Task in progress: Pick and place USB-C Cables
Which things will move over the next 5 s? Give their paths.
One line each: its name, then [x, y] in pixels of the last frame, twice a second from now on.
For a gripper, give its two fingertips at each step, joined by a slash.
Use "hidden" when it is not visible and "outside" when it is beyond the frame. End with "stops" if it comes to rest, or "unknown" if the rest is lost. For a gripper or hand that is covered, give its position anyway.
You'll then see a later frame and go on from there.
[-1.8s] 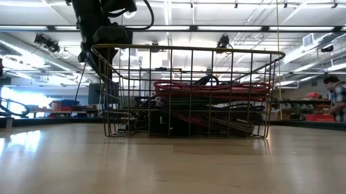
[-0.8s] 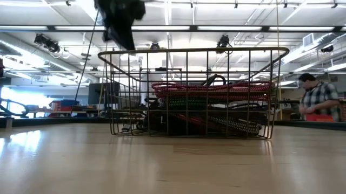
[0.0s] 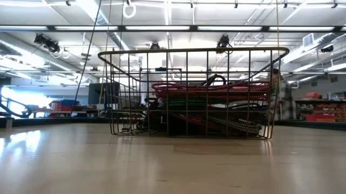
robot's left gripper: outside outside [54, 10]/[54, 10] [83, 30]/[83, 30] [92, 33]/[92, 33] [93, 35]/[93, 35] [94, 36]/[94, 36] [93, 48]/[93, 48] [79, 39]/[79, 39] [93, 58]/[93, 58] [95, 61]/[94, 60]
robot's right gripper: outside outside outside outside outside [276, 14]/[276, 14] [263, 46]/[263, 46] [267, 45]/[267, 45] [268, 36]/[268, 36] [267, 39]/[267, 39] [263, 41]/[263, 42]

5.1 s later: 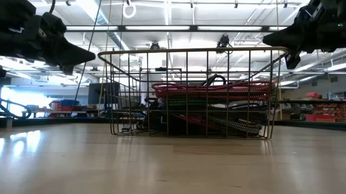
gold wire basket of cables: [193, 93] [193, 93] [193, 93] [193, 93] [193, 93] [193, 93] [193, 93] [191, 93] [189, 93] [185, 93] [176, 93]
robot's left gripper: [95, 60]/[94, 58] [96, 56]/[95, 54] [96, 56]/[95, 54] [96, 57]/[95, 55] [96, 56]/[95, 54] [97, 39]/[96, 38] [96, 49]/[95, 47] [95, 53]/[94, 52] [88, 65]/[87, 63] stops
robot's right gripper: [263, 40]/[263, 42] [275, 51]/[273, 52] [275, 44]/[273, 45] [281, 44]/[279, 46] [280, 38]/[278, 40] [282, 10]/[280, 12] [279, 45]/[278, 47] [268, 75]/[268, 77] [255, 79]/[254, 81] [246, 69]/[246, 70] [251, 52]/[251, 53]

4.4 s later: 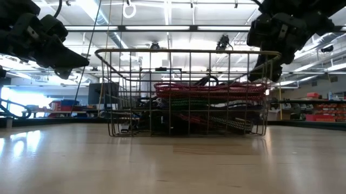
gold wire basket of cables: [188, 93] [176, 93] stops
robot's right gripper: [250, 78]/[249, 79] [252, 55]/[251, 56] [247, 25]/[247, 27] outside [269, 23]/[267, 26] [271, 19]/[269, 21] outside [288, 13]/[285, 15] [287, 35]/[284, 36] [284, 39]/[282, 41] [285, 40]/[283, 42]

